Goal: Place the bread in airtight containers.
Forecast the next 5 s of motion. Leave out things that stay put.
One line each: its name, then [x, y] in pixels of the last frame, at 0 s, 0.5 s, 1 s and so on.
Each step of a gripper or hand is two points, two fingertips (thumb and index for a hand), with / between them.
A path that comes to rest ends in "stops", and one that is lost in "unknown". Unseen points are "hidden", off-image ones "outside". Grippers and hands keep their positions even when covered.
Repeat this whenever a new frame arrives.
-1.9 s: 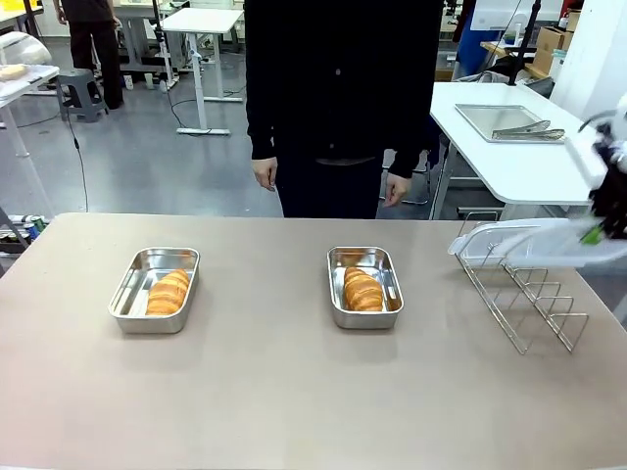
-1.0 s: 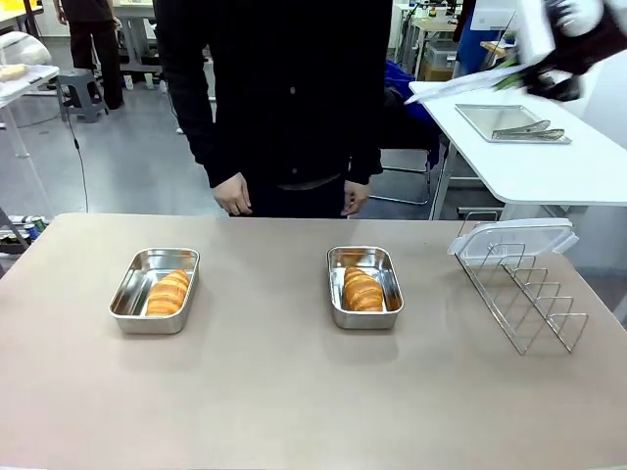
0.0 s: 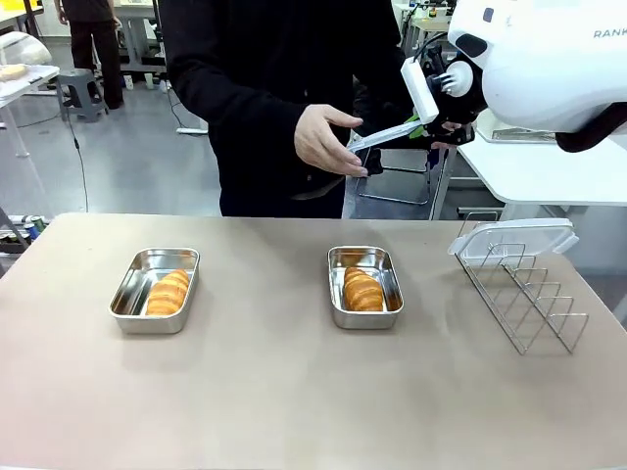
clear plastic lid: [391, 132] [391, 132] [391, 131] [390, 130] [329, 143] [246, 175] [171, 248] [157, 276] stops
human hand on the left: [362, 121]/[361, 163] [371, 135]/[375, 148] [371, 134]/[375, 146] [365, 131]/[371, 144] [306, 143]/[305, 160] [222, 168]/[214, 185] [146, 234]/[127, 245] [133, 262]/[111, 271] stops
human hand on the right: [441, 127]/[432, 146] [431, 117]/[426, 135] [431, 117]/[425, 134] [426, 115]/[414, 134] [361, 136]/[355, 154] [278, 171]/[283, 188] [207, 238]/[219, 256] [193, 266]/[206, 285] [191, 270]/[199, 286] [191, 269]/[201, 285] [191, 269]/[205, 287]
robot's right gripper: [408, 128]/[411, 136] [408, 128]/[411, 136] [409, 127]/[412, 135] [406, 119]/[415, 149] [433, 99]/[429, 139] [550, 131]/[544, 163] [580, 150]/[582, 179] [577, 153]/[579, 182] [578, 154]/[580, 182] [549, 166]/[556, 205] [533, 171]/[552, 215]

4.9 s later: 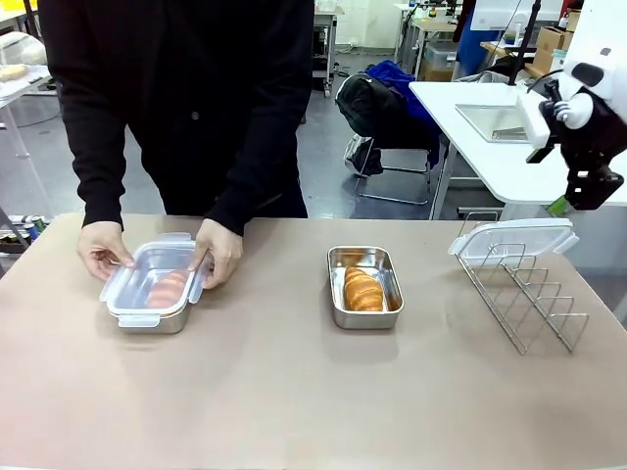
clear plastic lid: [514, 241] [514, 241] [514, 242] [514, 243] [517, 241] [538, 196] [539, 137] [476, 139] [413, 141] [401, 140] [401, 138]
human hand on the left: [133, 264]/[115, 273] [131, 266]/[111, 276] [131, 268]/[114, 278] [131, 270]/[118, 281] [145, 284]/[121, 311] [159, 294]/[147, 325] [172, 274]/[164, 306] [204, 227]/[203, 252] [236, 181]/[242, 199] [335, 146]/[337, 195] [378, 145]/[382, 167]
human hand on the right: [191, 268]/[205, 286] [190, 271]/[204, 290] [191, 272]/[201, 290] [191, 272]/[198, 291] [179, 261]/[174, 269] [190, 253]/[162, 258] [216, 244]/[192, 247] [280, 222]/[263, 226] [343, 199]/[334, 205] [419, 154]/[410, 164] [438, 125]/[431, 143]
robot's right gripper: [533, 167]/[551, 212] [528, 200]/[548, 241] [516, 233]/[526, 254] [517, 238]/[519, 242] [518, 231]/[520, 237] [540, 199]/[542, 206] [587, 86]/[589, 95] [474, 90]/[477, 99] [429, 129]/[433, 137] stops

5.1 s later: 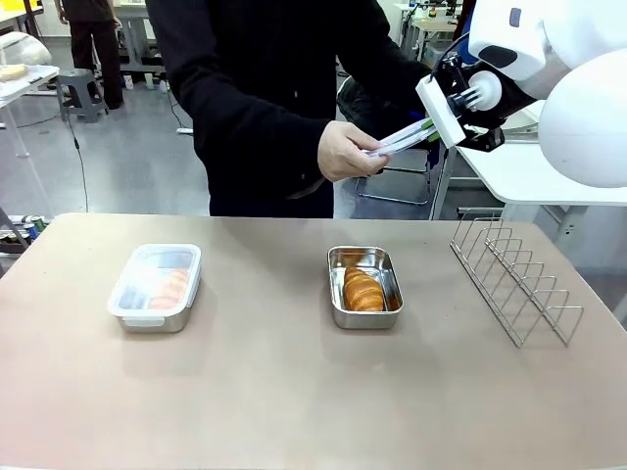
clear plastic lid: [402, 138] [401, 137] [400, 136] [381, 176] [368, 238] [366, 275] stops
human hand on the left: [382, 146]/[388, 159] [383, 146]/[387, 159] [383, 146]/[385, 160] [361, 174]/[349, 194] [342, 230]/[323, 251] [338, 268]/[319, 293] [338, 273]/[319, 290] [338, 273]/[322, 292] [349, 291]/[342, 317] [306, 247]/[300, 265] [262, 203]/[259, 212]
human hand on the right: [438, 120]/[431, 140] [434, 118]/[430, 139] [430, 116]/[428, 137] [401, 152]/[408, 168] [393, 221]/[408, 233] [395, 263]/[412, 274] [394, 267]/[412, 280] [391, 269]/[404, 283] [378, 265]/[389, 271] [372, 237]/[377, 243] [367, 209]/[365, 214]
robot's right gripper: [426, 129]/[430, 137] [427, 129]/[430, 137] [424, 109]/[444, 151] [428, 111]/[436, 157] [547, 100]/[539, 153] [602, 170]/[591, 207] outside/[625, 173] stops

